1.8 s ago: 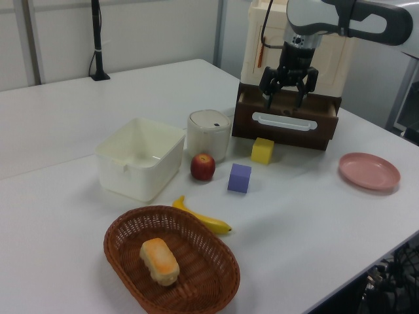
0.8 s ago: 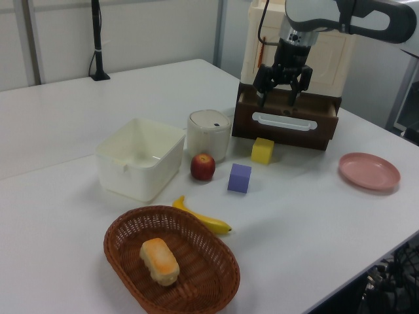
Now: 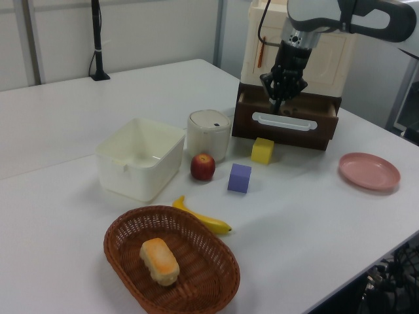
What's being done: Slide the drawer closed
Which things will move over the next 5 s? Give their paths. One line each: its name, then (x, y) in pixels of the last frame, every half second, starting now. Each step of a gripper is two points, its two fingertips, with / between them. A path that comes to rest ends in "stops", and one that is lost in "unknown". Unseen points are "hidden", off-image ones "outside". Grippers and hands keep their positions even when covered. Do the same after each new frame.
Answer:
dark brown drawer with white handle: (287, 116) (287, 116) (287, 116) (287, 116) (287, 116) (287, 115) (288, 114) (288, 111) (288, 110) stops
gripper: (274, 112)/(273, 112) (273, 115)/(273, 115) (274, 124)/(274, 124) (278, 130)/(278, 130) (278, 132)/(277, 131) (280, 130)/(280, 130) (282, 129)/(282, 128) (283, 125)/(283, 125) stops

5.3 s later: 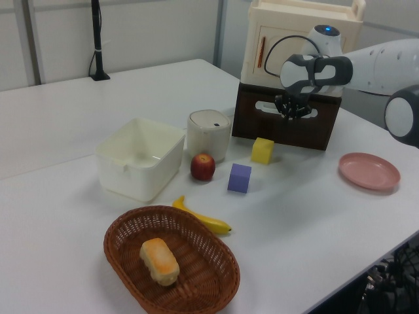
gripper: (285, 123)/(285, 123) (286, 121)/(286, 120) (286, 119)/(286, 119) (285, 118)/(285, 118) (285, 117)/(285, 117) (285, 118)/(285, 118) (267, 125)/(267, 125) (247, 120)/(247, 120) (266, 111)/(264, 112) (278, 112)/(258, 117) (287, 111)/(260, 110)

